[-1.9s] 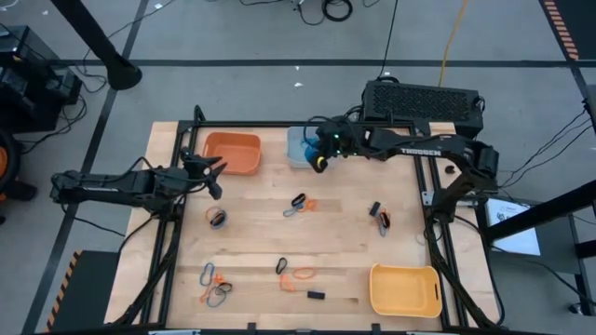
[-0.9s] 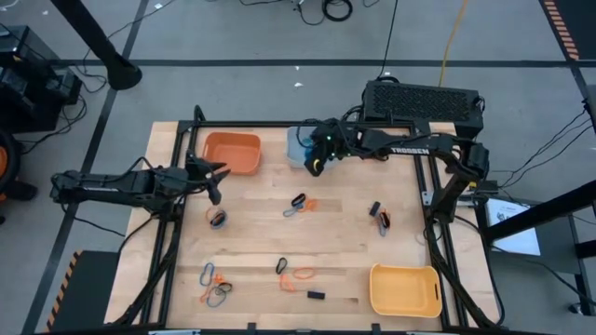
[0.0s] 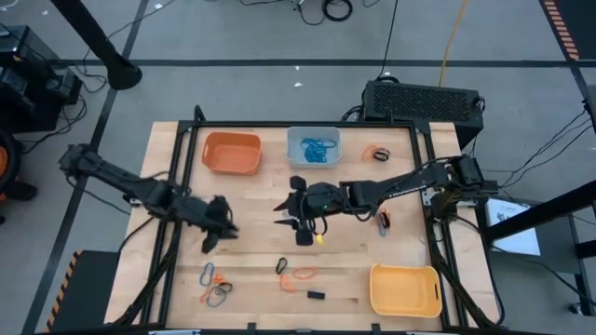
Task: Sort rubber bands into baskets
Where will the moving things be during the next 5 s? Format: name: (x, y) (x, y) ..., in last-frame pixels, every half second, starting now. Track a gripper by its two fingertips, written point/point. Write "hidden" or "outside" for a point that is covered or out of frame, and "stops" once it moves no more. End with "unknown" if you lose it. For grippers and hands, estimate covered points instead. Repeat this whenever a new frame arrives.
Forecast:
blue rubber band: (207, 274) hidden hidden hidden hidden hidden hidden (260, 234) hidden hidden hidden
robot's left gripper: (237, 232)/(237, 239) (206, 258)/(208, 264) (207, 263)/(209, 269) (213, 267)/(213, 268) (229, 253)/(230, 253) (250, 244)/(250, 244) (258, 234)/(258, 234) (257, 233)/(257, 235) (253, 214)/(256, 223) (244, 180)/(250, 188) (230, 167)/(236, 174)
robot's right gripper: (275, 221)/(274, 210) (279, 235)/(277, 225) (280, 241)/(278, 231) (280, 246)/(279, 235) (270, 250)/(268, 240) (256, 249)/(255, 238) (253, 246)/(254, 227) (256, 237)/(256, 236) (275, 211)/(275, 211) (308, 154)/(308, 154) (315, 145)/(316, 145)

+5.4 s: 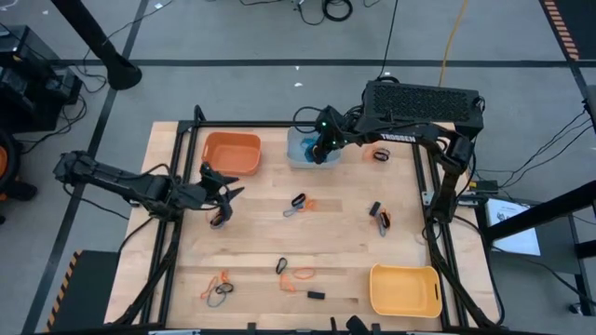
robot's left gripper: (240, 179)/(244, 188) (242, 182)/(246, 191) (245, 188)/(247, 197) (245, 190)/(248, 200) (246, 191)/(249, 200) (246, 191)/(249, 200) (245, 191)/(247, 201) (245, 191)/(247, 201) (245, 191)/(247, 201) (245, 191)/(247, 201) (242, 187)/(245, 197)
robot's right gripper: (318, 146)/(321, 143) (339, 176)/(343, 171) (368, 225)/(372, 218) (382, 231)/(387, 226) (380, 233)/(385, 229) (383, 232)/(389, 226) (375, 235)/(381, 230) (379, 229)/(384, 224) (379, 229)/(383, 225) (375, 220)/(375, 220) (337, 178)/(337, 178)

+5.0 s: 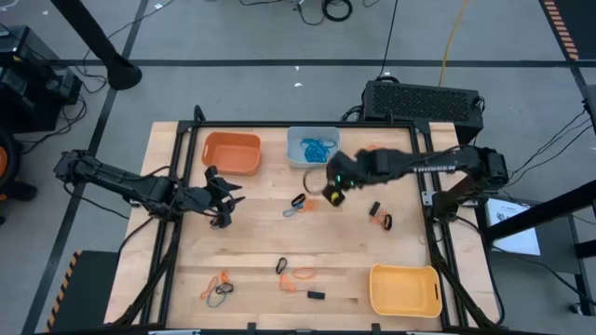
robot's right gripper: (337, 178)/(337, 178) (316, 143)/(316, 143) (316, 142)/(319, 141) (300, 161)/(304, 157) (290, 206)/(292, 199) (284, 212)/(284, 205) (289, 209)/(289, 203) (288, 207)/(288, 207) (290, 199)/(290, 199) (305, 164)/(305, 164) (318, 139)/(318, 138)

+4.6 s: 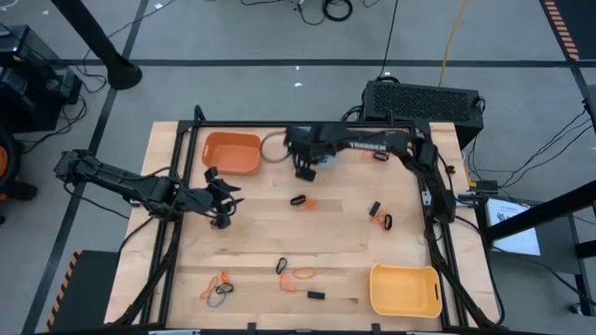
robot's left gripper: (241, 189)/(243, 199) (240, 192)/(243, 202) (240, 192)/(243, 202) (241, 194)/(243, 204) (246, 197)/(247, 207) (246, 197)/(247, 207) (248, 199)/(249, 210) stops
robot's right gripper: (308, 156)/(308, 156) (318, 138)/(318, 138) (318, 141)/(321, 137) (354, 130)/(359, 126) (387, 147)/(392, 144) (387, 153)/(392, 151) (386, 153)/(391, 151) (387, 152)/(387, 152) (387, 132)/(387, 132) (379, 147)/(379, 147) (370, 164)/(377, 159)

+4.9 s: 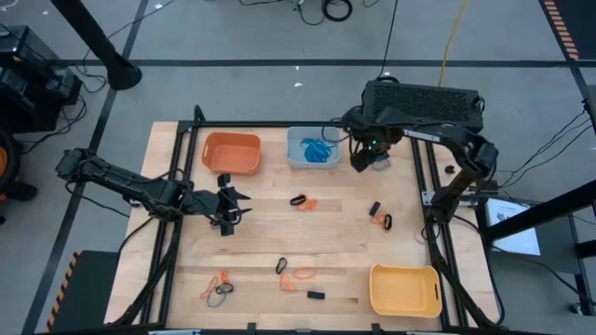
blue rubber band: (381, 165) hidden hidden hidden hidden hidden hidden (306, 144) (309, 147) (311, 152) (313, 152)
robot's left gripper: (251, 199)/(252, 209) (251, 199)/(252, 209) (251, 199)/(252, 209) (251, 198)/(252, 209) (251, 199)/(252, 209) (251, 199)/(252, 209) (250, 197)/(252, 208) (250, 197)/(252, 207) (250, 197)/(252, 207) (252, 209)/(253, 219) (238, 246)/(239, 253)
robot's right gripper: (370, 160)/(375, 155) (377, 175)/(385, 168) (376, 176)/(382, 170) (376, 175)/(381, 168) (377, 177)/(380, 172) (384, 170)/(384, 170) (341, 158)/(341, 158) (305, 149)/(305, 149) (311, 147)/(314, 144) (304, 158)/(310, 150) (291, 202)/(291, 191)

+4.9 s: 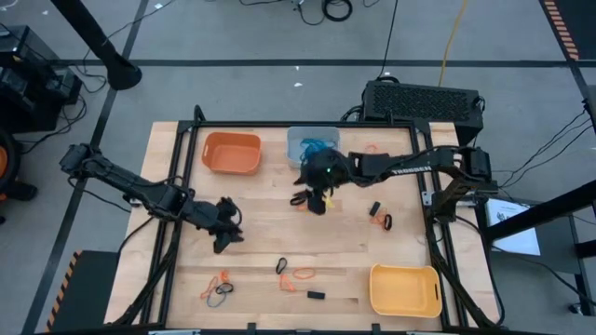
blue rubber band: (216, 297) hidden hidden hidden hidden hidden (258, 235) (263, 236) (271, 235) (274, 223) (272, 203)
robot's left gripper: (242, 234)/(243, 241) (219, 291)/(219, 300) (215, 305)/(215, 315) (211, 308)/(211, 316) (215, 308)/(215, 309) (228, 281)/(228, 281) (252, 242)/(252, 243) (266, 242)/(266, 242) (269, 243)/(269, 244) (267, 223)/(267, 230) (248, 200)/(250, 209)
robot's right gripper: (293, 194)/(294, 185) (288, 214)/(287, 203) (290, 214)/(288, 203) (294, 216)/(293, 205) (294, 221)/(293, 211) (293, 227)/(291, 216) (273, 244)/(268, 232) (269, 245)/(264, 234) (268, 234)/(266, 226) (268, 222)/(268, 222) (281, 182)/(281, 182)

